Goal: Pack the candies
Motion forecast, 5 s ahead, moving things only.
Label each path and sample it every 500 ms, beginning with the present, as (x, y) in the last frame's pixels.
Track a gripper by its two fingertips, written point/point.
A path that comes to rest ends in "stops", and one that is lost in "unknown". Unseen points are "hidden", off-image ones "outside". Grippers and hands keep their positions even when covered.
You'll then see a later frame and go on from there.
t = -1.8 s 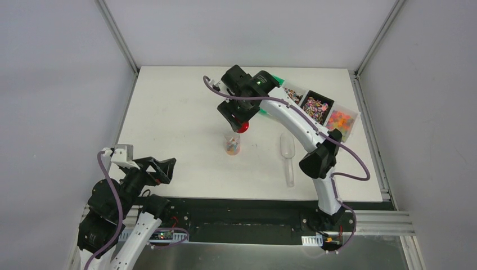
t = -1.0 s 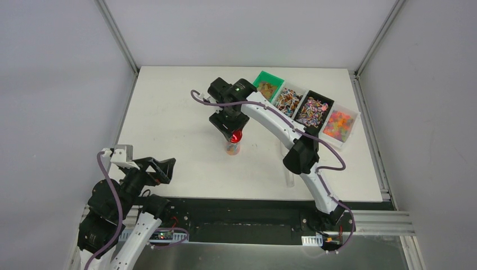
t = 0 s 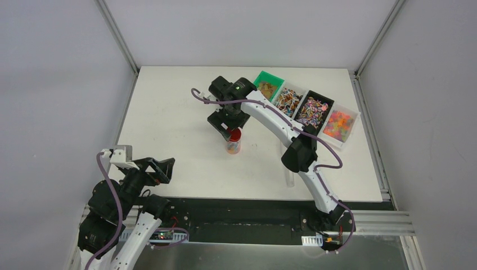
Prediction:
robot's left gripper: (152, 158)/(173, 158) (152, 157)/(174, 158) (180, 145)/(200, 145) (210, 129)/(224, 128) (220, 127)/(231, 126) (223, 132)/(229, 131) (223, 135)/(229, 133) (224, 136)/(229, 135) (221, 136)/(229, 134) (218, 122)/(232, 121) (224, 128)/(239, 131)
robot's right gripper: (228, 140)/(240, 128) (227, 138)/(242, 125) (240, 123)/(259, 111) (246, 130)/(262, 125) (245, 122)/(257, 120) (243, 127)/(255, 125) (241, 128)/(253, 126) (236, 131)/(248, 130) (240, 129)/(250, 129) (246, 143)/(255, 128) (231, 148)/(239, 130)

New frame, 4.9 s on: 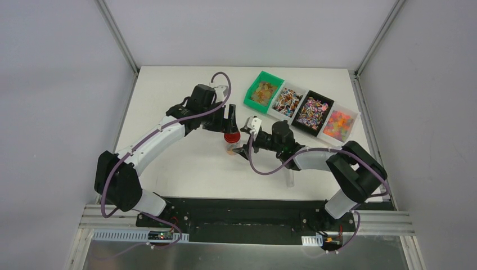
red jar lid: (232, 136) (232, 136) (232, 136) (232, 136) (232, 137) (231, 138) (230, 138) (229, 138) (228, 138) (215, 131) (195, 125)
clear jar of candies: (233, 145) (233, 145) (233, 145) (233, 145) (232, 145) (231, 145) (231, 145) (229, 145) (228, 145) (217, 139) (197, 133)
robot's left gripper: (223, 128)/(238, 130) (227, 129)/(242, 133) (227, 132)/(241, 136) (224, 132)/(240, 137) (228, 132)/(242, 137) (229, 133)/(240, 139) (230, 134)/(237, 144) (233, 133)/(236, 145) (231, 131)/(232, 143) (220, 127)/(224, 138) (191, 121)/(201, 127)
robot's right gripper: (233, 149)/(240, 131) (226, 149)/(234, 131) (228, 150)/(236, 133) (229, 149)/(236, 134) (229, 150)/(235, 136) (229, 150)/(234, 136) (228, 151)/(231, 138) (230, 150)/(231, 138) (230, 153)/(231, 135) (237, 150)/(242, 131) (249, 118)/(264, 104)

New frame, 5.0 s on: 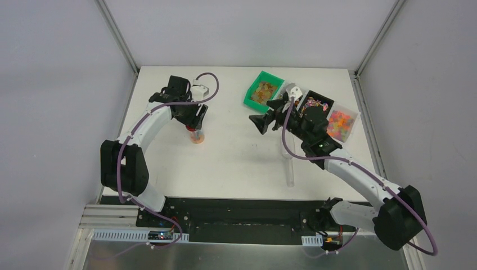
robot's left gripper: (191, 121)/(202, 127) (187, 110)/(204, 119) (192, 106)/(209, 114) (189, 128)/(205, 135) (192, 130)/(206, 137) (193, 129)/(206, 138) (192, 130)/(206, 139) (191, 130)/(205, 140) (190, 130)/(204, 139) (186, 130)/(202, 139) (181, 128)/(199, 137)
robot's right gripper: (250, 116)/(266, 103) (263, 117)/(283, 114) (286, 122)/(309, 125) (298, 134)/(321, 137) (297, 132)/(320, 135) (299, 128)/(321, 131) (295, 132)/(316, 133) (299, 132)/(320, 135) (300, 131)/(321, 134) (299, 130)/(320, 134) (296, 130)/(317, 134)

